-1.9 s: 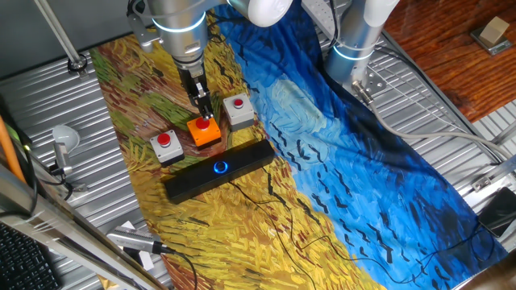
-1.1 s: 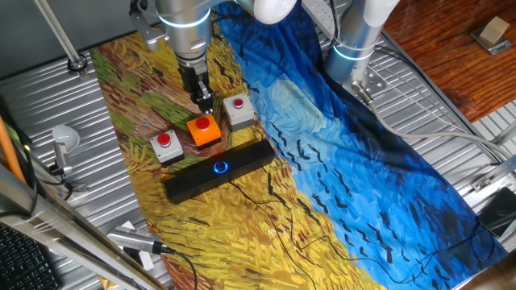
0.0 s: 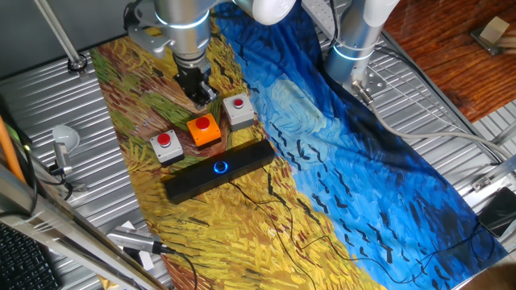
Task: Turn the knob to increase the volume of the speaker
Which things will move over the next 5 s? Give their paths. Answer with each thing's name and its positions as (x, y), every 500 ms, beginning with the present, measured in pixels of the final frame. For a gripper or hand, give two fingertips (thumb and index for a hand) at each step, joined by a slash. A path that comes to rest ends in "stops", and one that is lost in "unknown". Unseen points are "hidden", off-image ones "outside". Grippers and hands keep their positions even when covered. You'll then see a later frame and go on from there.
small tan block: (493, 31) (487, 28) (451, 44) stops
human hand: (497, 44)/(499, 39) (479, 39)/(477, 30) (443, 55)/(446, 48) outside outside (481, 204)/(500, 234) outside outside outside outside outside
gripper: (199, 108)/(199, 108) (199, 107)/(199, 107) (199, 107)/(199, 107) (199, 107)/(199, 107) (199, 107)/(199, 107) (199, 107)/(199, 107) (199, 107)/(199, 107) (203, 121)/(203, 121) (208, 131)/(208, 131) (208, 131)/(208, 131) (212, 142)/(211, 142)

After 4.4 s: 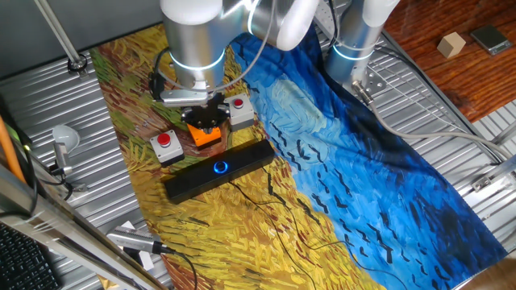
gripper: (208, 131)/(208, 131) (210, 136)/(210, 136) (220, 163)/(213, 166) (229, 161)/(206, 167) (234, 157)/(200, 168) (235, 158)/(199, 167) (232, 160)/(203, 166) (228, 154)/(200, 162) (232, 151)/(197, 159) (234, 153)/(199, 162) (237, 158)/(210, 165)

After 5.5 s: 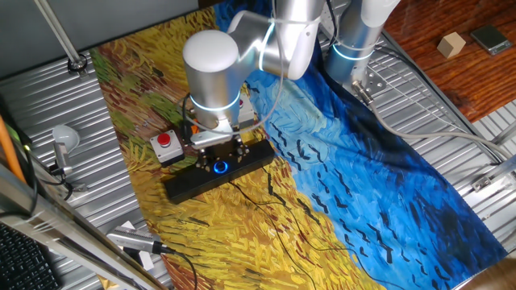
gripper: (237, 161)/(210, 169) (236, 162)/(210, 171) (233, 163)/(214, 170) (231, 163)/(216, 168) (229, 164)/(216, 167) (227, 165)/(219, 166) (227, 166)/(219, 165) (227, 168)/(220, 164) (226, 169)/(220, 163) (225, 169)/(219, 161) (231, 171)/(215, 156)

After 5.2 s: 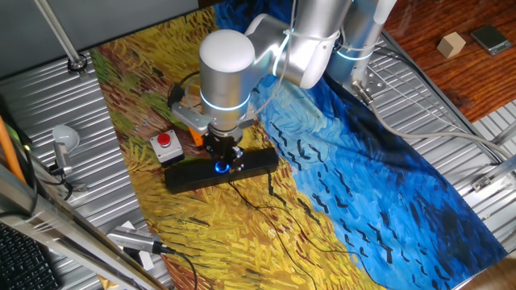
gripper: (231, 169)/(214, 158) (233, 164)/(212, 162) (232, 160)/(213, 167) (231, 159)/(215, 170) (229, 160)/(217, 169) (227, 162)/(219, 166) (227, 163)/(218, 165) (226, 165)/(218, 163) (225, 166)/(219, 161) (224, 167)/(220, 160) (224, 169)/(220, 157)

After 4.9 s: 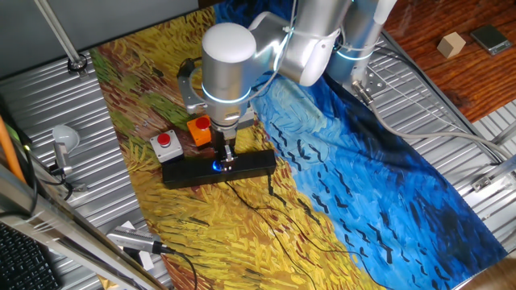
gripper: (223, 167)/(220, 159) (225, 171)/(219, 154) (228, 170)/(217, 155) (231, 166)/(213, 157) (232, 161)/(211, 160) (229, 155)/(211, 164) (228, 153)/(213, 165) (229, 155)/(214, 167) (230, 156)/(214, 167) (230, 158)/(214, 169) (226, 161)/(217, 167)

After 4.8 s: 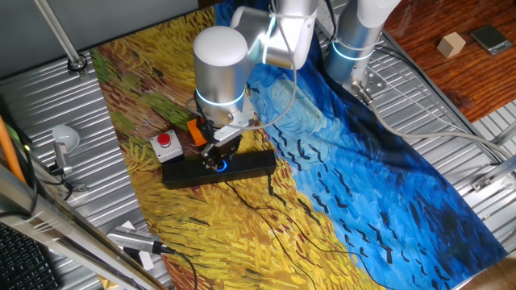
white and black box with red button: (167, 147) (167, 147) (166, 146) (166, 145) (165, 142) (164, 140) stops
gripper: (228, 159)/(215, 168) (226, 162)/(218, 166) (226, 162)/(218, 164) (226, 164)/(218, 162) (225, 166)/(219, 161) (223, 166)/(220, 159) (224, 171)/(218, 156) (228, 171)/(216, 149) (230, 163)/(214, 150) (226, 157)/(218, 154) (221, 153)/(221, 153)

